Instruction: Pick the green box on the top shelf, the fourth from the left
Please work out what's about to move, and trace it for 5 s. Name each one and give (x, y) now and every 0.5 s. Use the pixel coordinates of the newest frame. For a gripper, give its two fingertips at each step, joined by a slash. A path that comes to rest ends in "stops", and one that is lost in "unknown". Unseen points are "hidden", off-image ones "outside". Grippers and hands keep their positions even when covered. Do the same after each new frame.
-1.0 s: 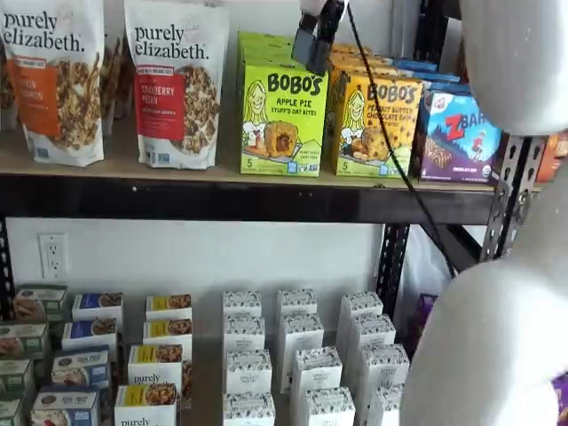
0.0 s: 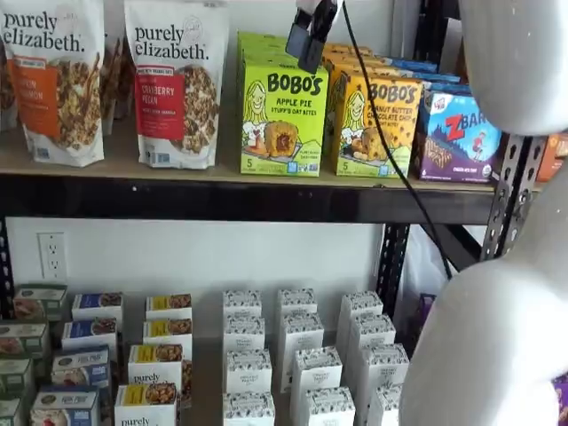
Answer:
robot gripper: (307, 70)/(293, 54) (311, 69)/(298, 50) (313, 69)/(301, 49) (310, 76)/(298, 56) (311, 82)/(300, 62) (311, 90)/(301, 68) (311, 99)/(302, 76) (310, 107)/(301, 83) (309, 109)/(301, 85) (308, 109)/(301, 87) (304, 107)/(300, 91)

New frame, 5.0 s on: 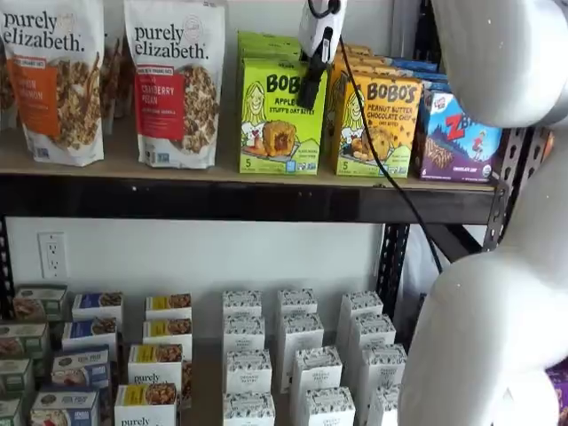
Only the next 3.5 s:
green Bobo's apple pie box: (281, 116) (280, 116) (281, 116) (287, 115) (292, 114) (299, 117) (309, 135) (318, 150)
robot gripper: (304, 107)/(300, 91) (304, 107)/(299, 91) (304, 106)/(300, 90) (311, 103)/(306, 87) (318, 101)/(313, 85) (326, 103)/(320, 86) (337, 123)/(330, 106) (345, 139)/(338, 122)

